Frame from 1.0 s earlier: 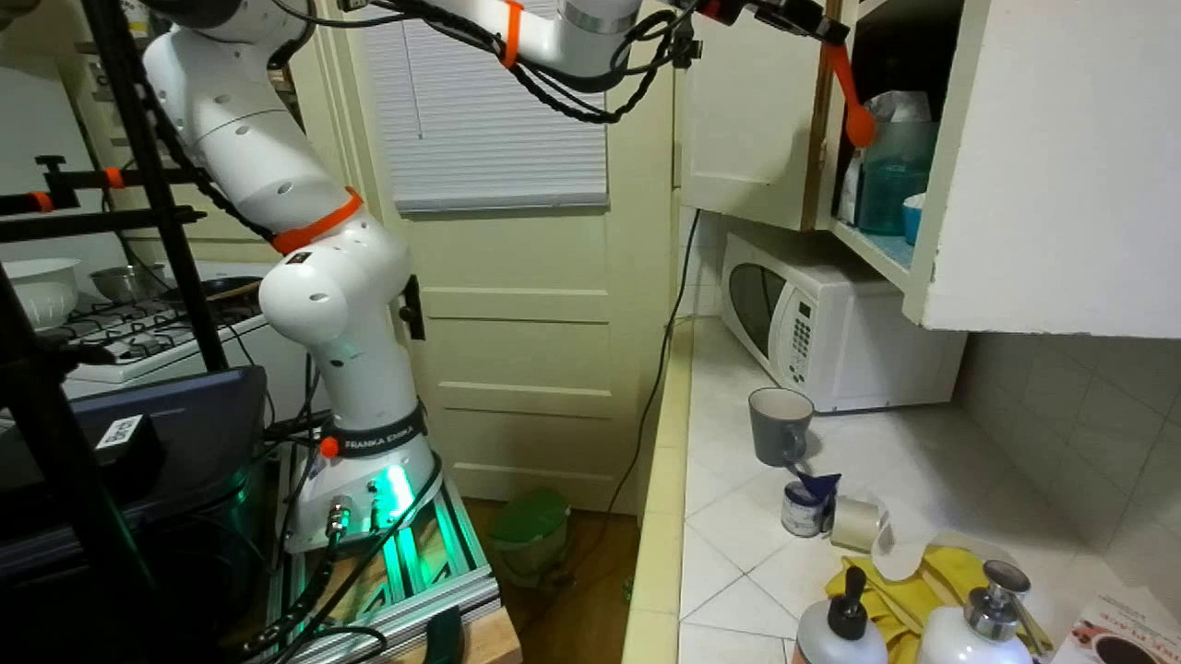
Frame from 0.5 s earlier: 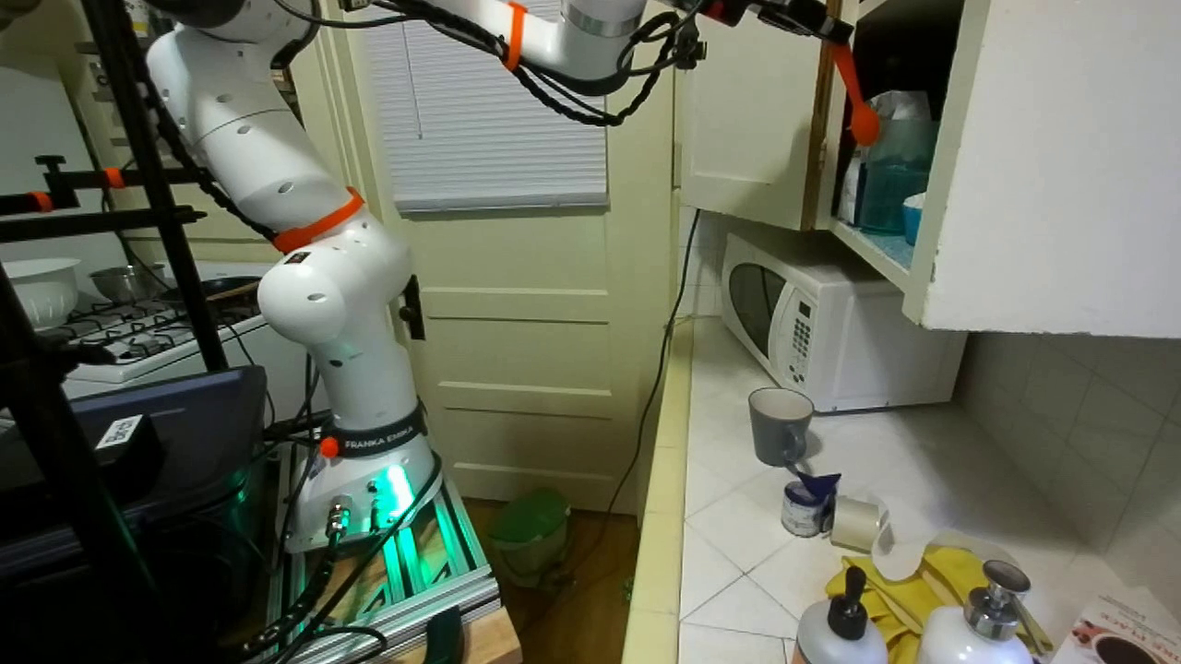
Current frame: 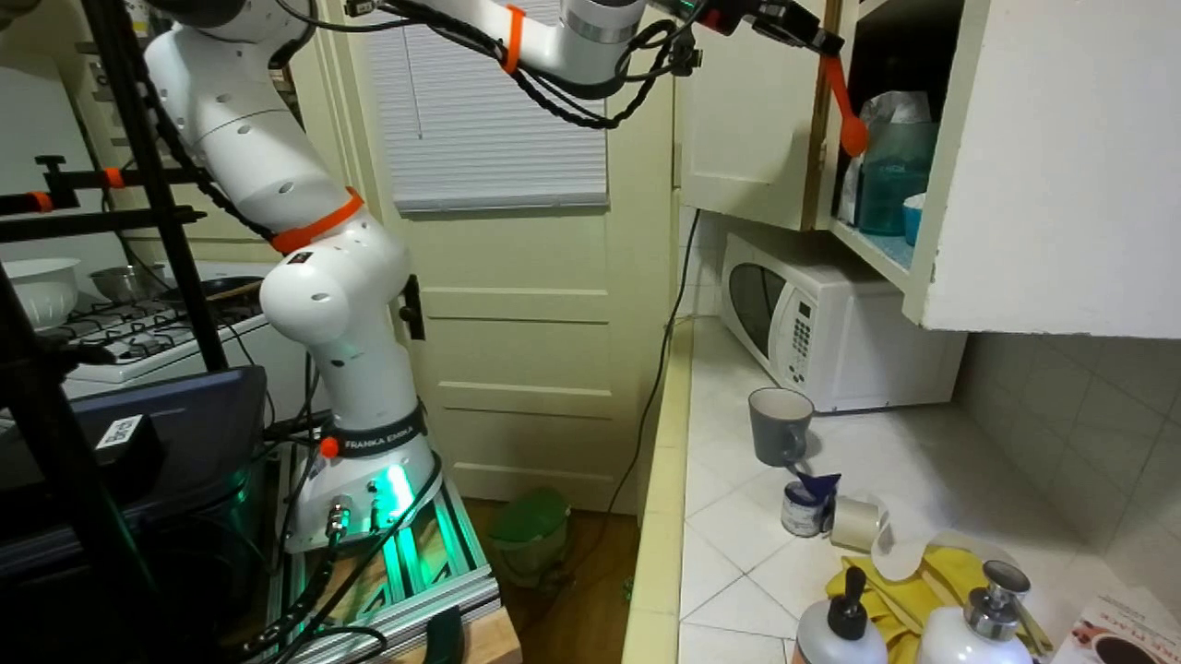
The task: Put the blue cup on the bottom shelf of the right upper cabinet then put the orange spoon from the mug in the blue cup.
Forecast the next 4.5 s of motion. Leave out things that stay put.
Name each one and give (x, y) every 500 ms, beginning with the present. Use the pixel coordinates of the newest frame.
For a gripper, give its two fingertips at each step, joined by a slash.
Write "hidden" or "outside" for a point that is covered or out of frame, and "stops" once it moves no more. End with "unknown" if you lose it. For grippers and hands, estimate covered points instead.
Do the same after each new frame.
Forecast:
orange spoon: (845, 107) (836, 109) (829, 94) (839, 69) (856, 63) (872, 71) (886, 82) (886, 145) (884, 172) (884, 172)
gripper: (840, 49)/(837, 49) (831, 53)/(828, 54) (824, 39)/(821, 39) (830, 6)/(828, 6) outside (869, 9)/(866, 9) (884, 24)/(881, 24) (900, 26)/(884, 23) (897, 30)/(873, 25) (871, 64)/(860, 60)

